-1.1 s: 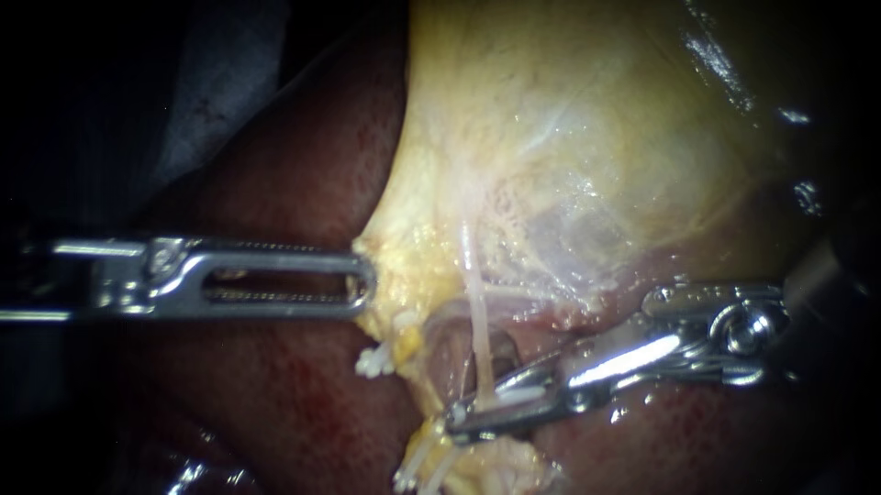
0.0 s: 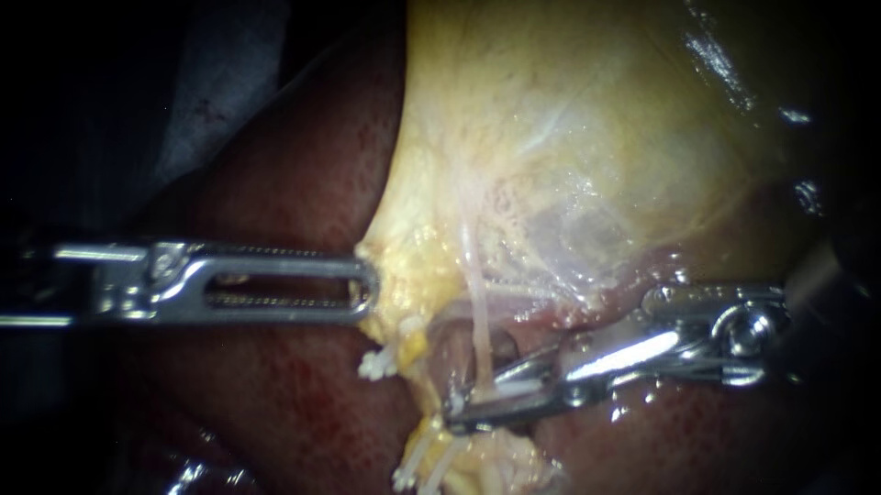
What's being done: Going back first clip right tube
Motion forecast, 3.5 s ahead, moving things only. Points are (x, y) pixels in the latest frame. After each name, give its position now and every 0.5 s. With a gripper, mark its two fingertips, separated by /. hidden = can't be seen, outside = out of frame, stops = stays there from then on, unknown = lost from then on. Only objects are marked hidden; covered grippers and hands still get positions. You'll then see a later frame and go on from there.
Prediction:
white surgical clip: (496, 393) (501, 399) (505, 403) (506, 403) (506, 403) (510, 403) (519, 403) (524, 404)
yellow gallbladder with tubes: (571, 169) (571, 170) (571, 170) (571, 170) (571, 170) (575, 173) (587, 177) (596, 179)
left gripper: (377, 290)/(370, 283) (379, 292)/(371, 285) (380, 293)/(372, 286) (381, 293)/(372, 286) (381, 293)/(373, 286) (393, 298)/(385, 292) (434, 315)/(426, 308) (458, 313)/(450, 308)
right gripper: (450, 403)/(452, 428) (456, 390)/(465, 434) (472, 368)/(487, 429) (529, 311)/(547, 384) (586, 253)/(606, 338) (611, 237)/(633, 325) stops

